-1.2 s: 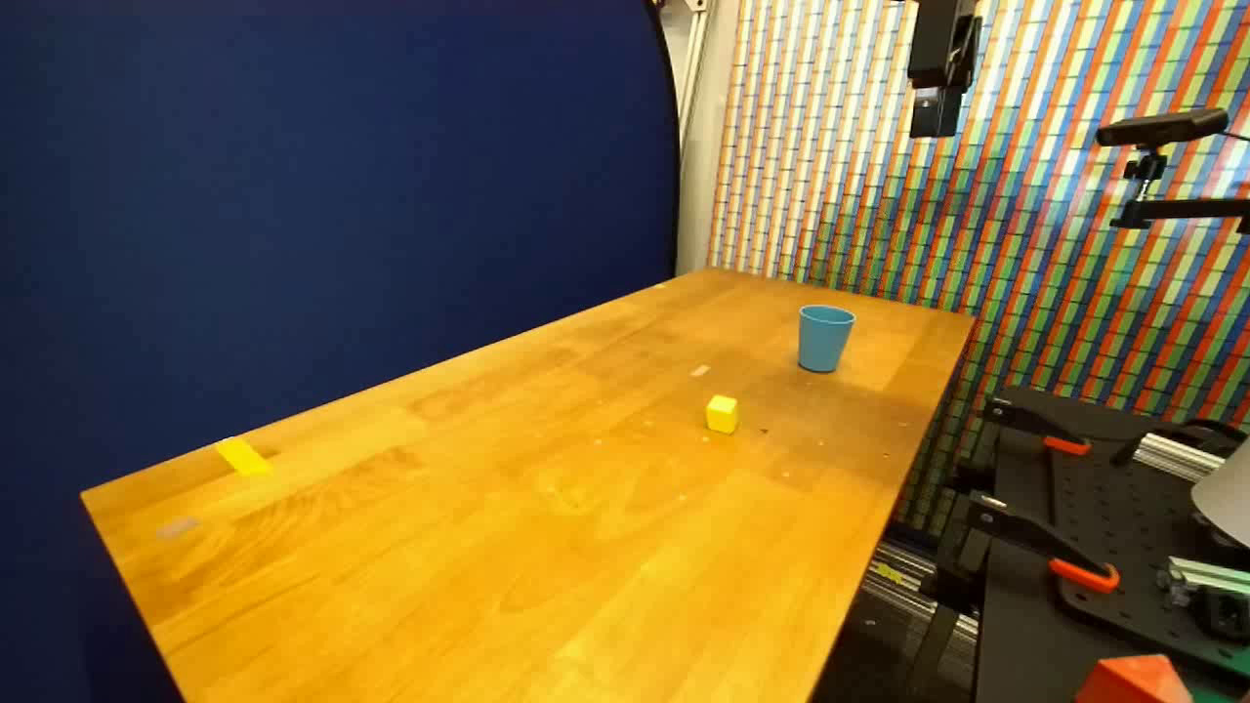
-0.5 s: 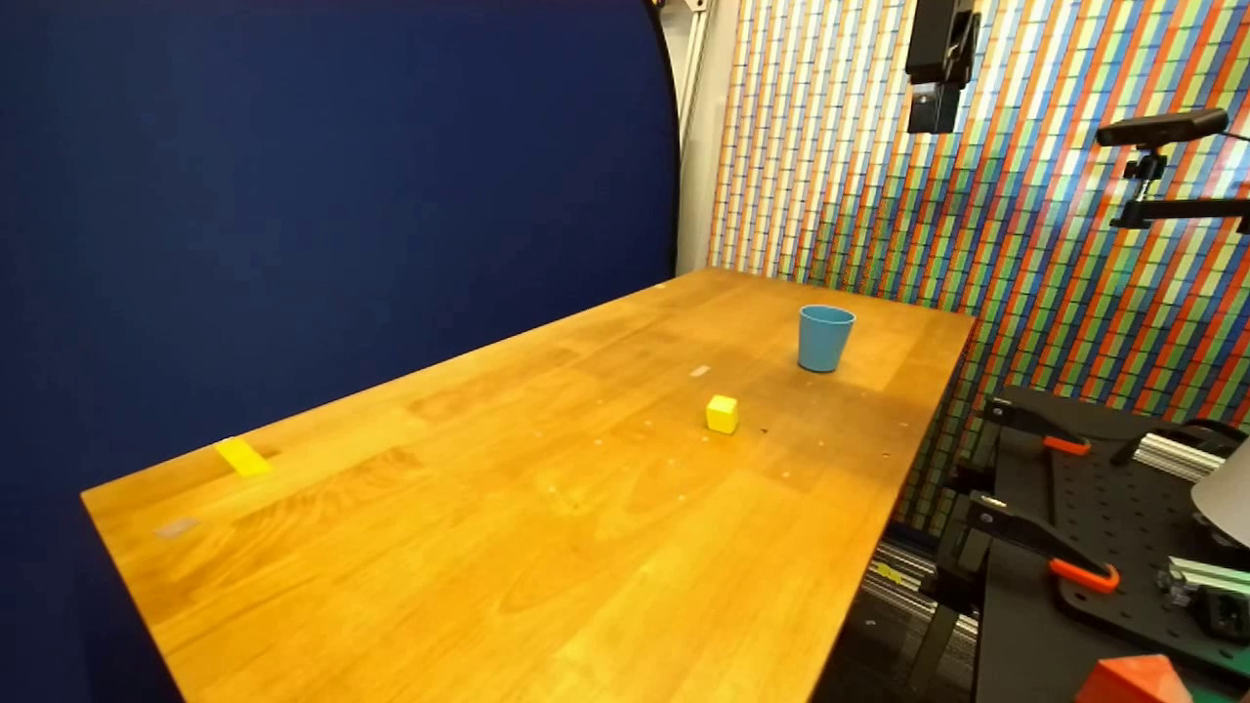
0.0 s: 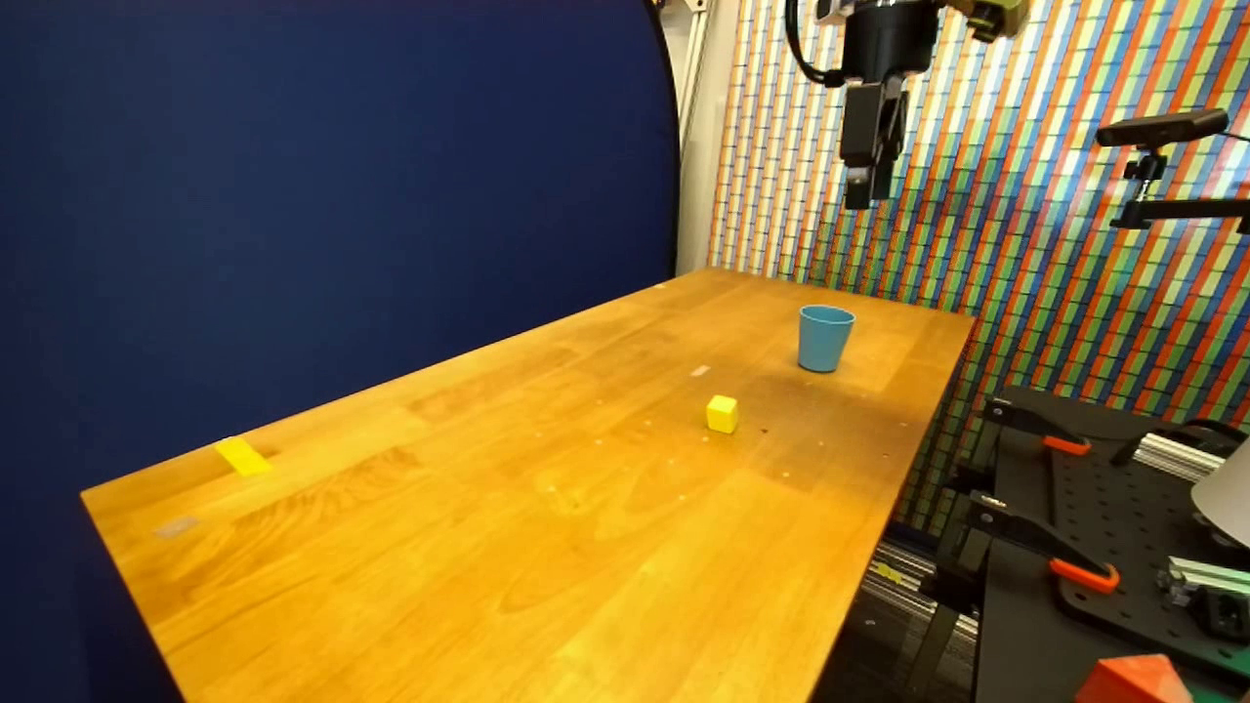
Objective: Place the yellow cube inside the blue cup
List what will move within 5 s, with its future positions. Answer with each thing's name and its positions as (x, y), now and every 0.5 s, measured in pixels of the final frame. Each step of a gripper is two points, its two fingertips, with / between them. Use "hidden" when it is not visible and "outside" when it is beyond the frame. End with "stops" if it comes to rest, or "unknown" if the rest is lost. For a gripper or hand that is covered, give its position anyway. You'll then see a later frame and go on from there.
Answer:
yellow cube: (723, 414) (723, 414) (723, 414) (723, 414) (723, 414) (732, 405) (784, 319) (837, 236) (849, 257) (833, 284) (822, 322)
gripper: (876, 199)/(858, 209) (803, 300)/(788, 324) (771, 352)/(756, 382) (748, 391)/(727, 424) (731, 405)/(708, 439) (732, 407)/(718, 423) (779, 304)/(760, 315) (848, 238)/(824, 247) (859, 261)/(836, 271) (843, 284)/(820, 295) (845, 261)/(795, 284)

